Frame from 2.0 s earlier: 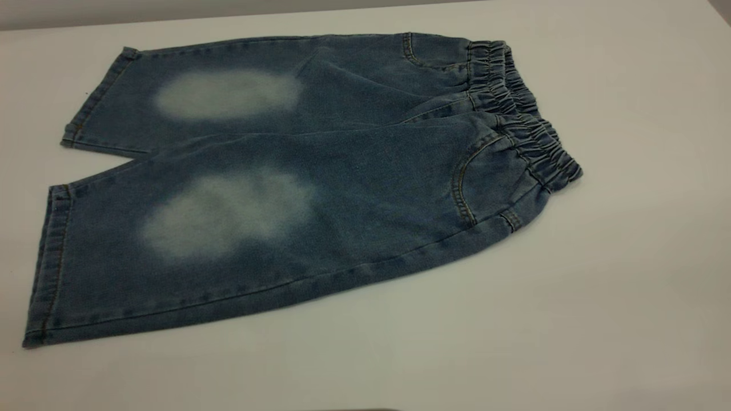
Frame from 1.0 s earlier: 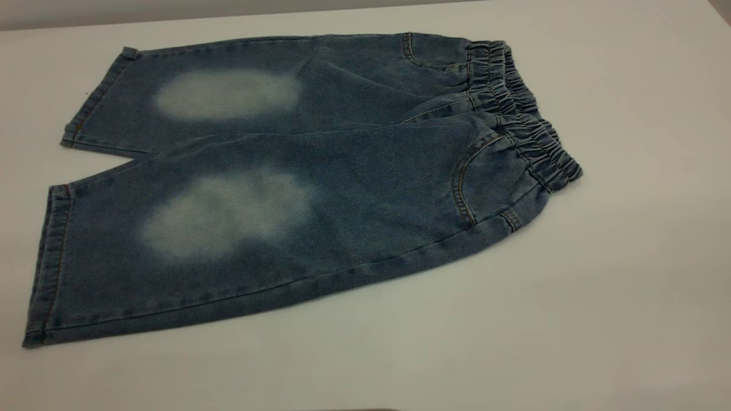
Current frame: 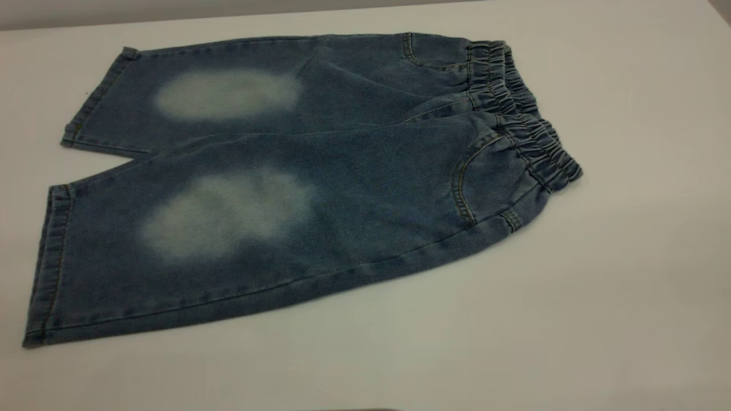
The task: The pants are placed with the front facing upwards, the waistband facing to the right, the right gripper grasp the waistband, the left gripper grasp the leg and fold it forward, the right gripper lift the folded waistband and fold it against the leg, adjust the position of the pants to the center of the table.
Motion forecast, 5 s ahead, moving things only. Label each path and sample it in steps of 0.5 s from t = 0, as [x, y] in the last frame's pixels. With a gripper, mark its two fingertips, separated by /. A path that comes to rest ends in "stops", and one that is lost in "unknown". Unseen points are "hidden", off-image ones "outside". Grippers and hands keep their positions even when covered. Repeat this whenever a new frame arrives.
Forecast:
robot's left gripper: outside outside outside outside/[21, 5] outside/[54, 55] [1, 56]/[55, 55] [1, 57]/[56, 56] [3, 62]/[56, 61] [3, 64]/[57, 62] [5, 70]/[57, 68] [5, 70]/[57, 68]
robot's right gripper: outside outside outside [605, 82]/[656, 112] [535, 127]/[575, 158] [523, 172]/[561, 202] [516, 160]/[551, 186] [539, 150]/[576, 171] [516, 157]/[547, 178] [518, 146]/[548, 164] [516, 154]/[542, 173]

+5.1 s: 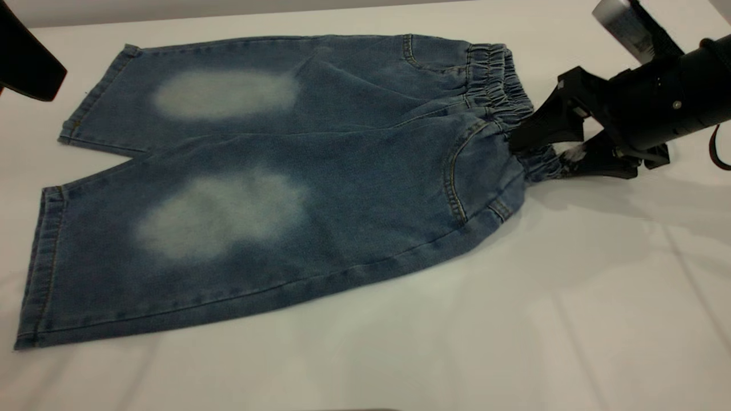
blue denim pants: [281, 171] [279, 171] [281, 171] [283, 170] [284, 170] [282, 170] [280, 169] [288, 166] [297, 166] stops
robot's left gripper: [5, 70]/[57, 68] [0, 76]/[53, 77] outside/[19, 153] outside/[21, 157] outside/[21, 154] outside/[22, 152] outside/[22, 150] outside/[22, 154] outside/[33, 204] [43, 271]/[70, 312] [105, 290]/[128, 331]
robot's right gripper: [517, 147]/[544, 166] [513, 152]/[536, 171] [523, 180]/[548, 201] [521, 160]/[546, 178] [544, 153]/[571, 167] [520, 166]/[543, 184] [523, 152]/[542, 165] [555, 133]/[556, 134] [568, 106]/[569, 107] [558, 108]/[560, 109] [558, 109]/[560, 110]

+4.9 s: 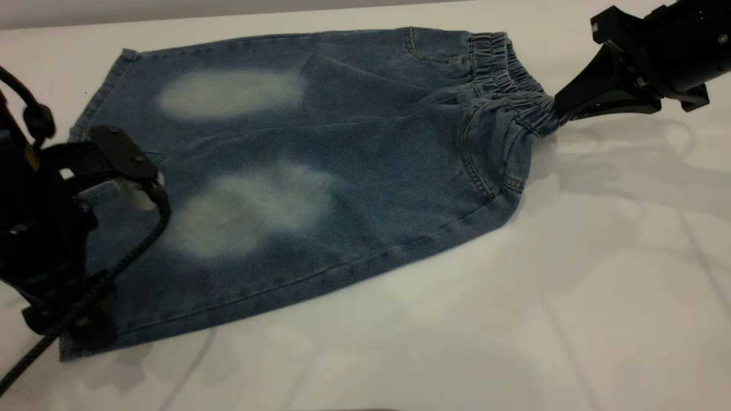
blue denim pants: [298, 166] [298, 166] [298, 164] [295, 163] [290, 164] [288, 165] [288, 164] [288, 164] [282, 166] [274, 167] [273, 167]
robot's left gripper: [102, 283]/[126, 323] [112, 301]/[129, 333] [120, 306]/[124, 314] [80, 235]/[82, 237] outside outside outside stops
robot's right gripper: [558, 108]/[560, 110] [558, 108]/[560, 110] [556, 109]/[559, 111] [553, 116]/[555, 118] [596, 106]/[598, 109] [586, 169]/[603, 184] [539, 192]/[570, 222] [526, 188]/[552, 218] [520, 192]/[543, 218] [493, 202]/[513, 225] [505, 206]/[506, 209]

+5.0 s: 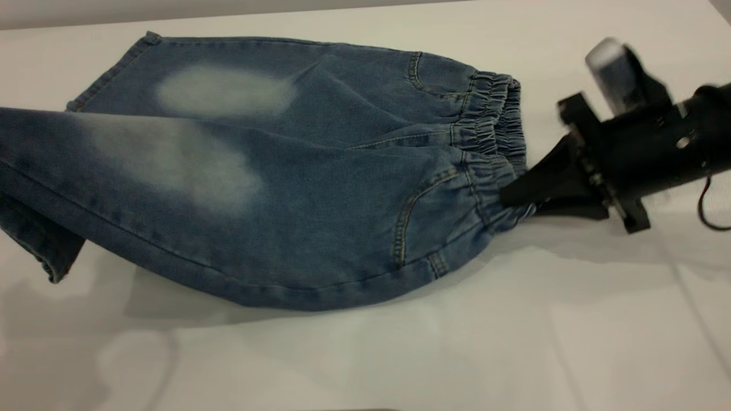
blue denim pants: [273, 167] [282, 176] [295, 123] [328, 112] [333, 96] [345, 87] stops
robot's left gripper: outside outside outside [149, 10]/[152, 12] [160, 13]/[163, 14] [165, 19]/[170, 21] [152, 10]/[187, 23] [150, 30]/[185, 45] [195, 26]/[228, 43] [196, 32]/[229, 50] [214, 47]/[246, 63]
robot's right gripper: [506, 201]/[508, 203] [519, 171]/[520, 174] [533, 141]/[534, 145] [568, 119]/[569, 122] [584, 65]/[584, 68] [594, 29]/[594, 33] outside/[581, 28] [525, 19]/[542, 59] [559, 79]/[592, 111] [537, 68]/[559, 101] [547, 80]/[550, 84]

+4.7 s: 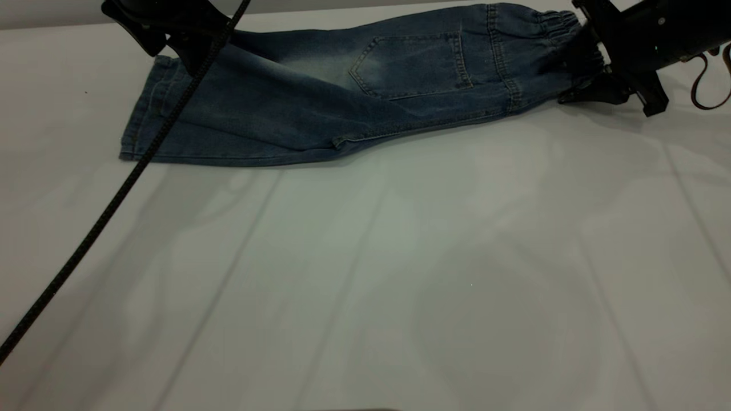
blue denim pants: [345, 85] [350, 89] [355, 94] [351, 101] [335, 111] [325, 119] [321, 123] [317, 128] [313, 129] [295, 130] [295, 130]
robot's left gripper: [197, 35]/[230, 52] [238, 79]/[268, 92] [327, 136]/[353, 154] [313, 68]/[340, 88] [234, 83]/[261, 103] [238, 127]/[265, 146] outside outside outside stops
robot's right gripper: [546, 80]/[556, 95] [535, 0]/[538, 5] outside outside outside outside outside [262, 20]/[268, 20] [242, 57]/[266, 57] [139, 28]/[193, 39] [160, 27]/[207, 50]

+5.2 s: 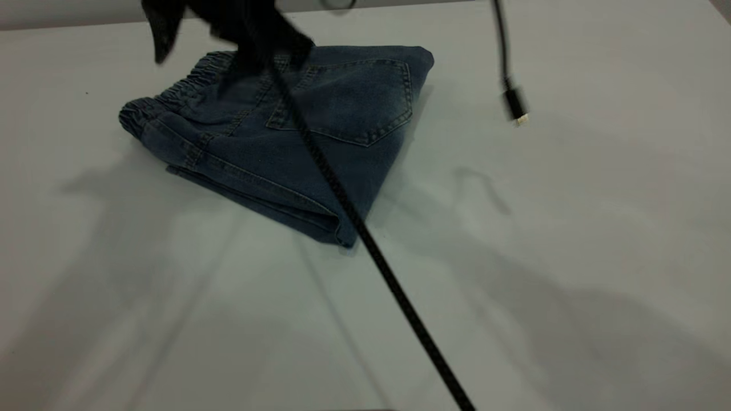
blue denim pants: [295, 130] [295, 131] [308, 139] [328, 140] stops
robot's right gripper: [168, 61]/[207, 84] [237, 138]/[266, 157] [277, 181]/[311, 187] [340, 183]/[372, 174] [273, 3]/outside outside outside outside outside outside outside

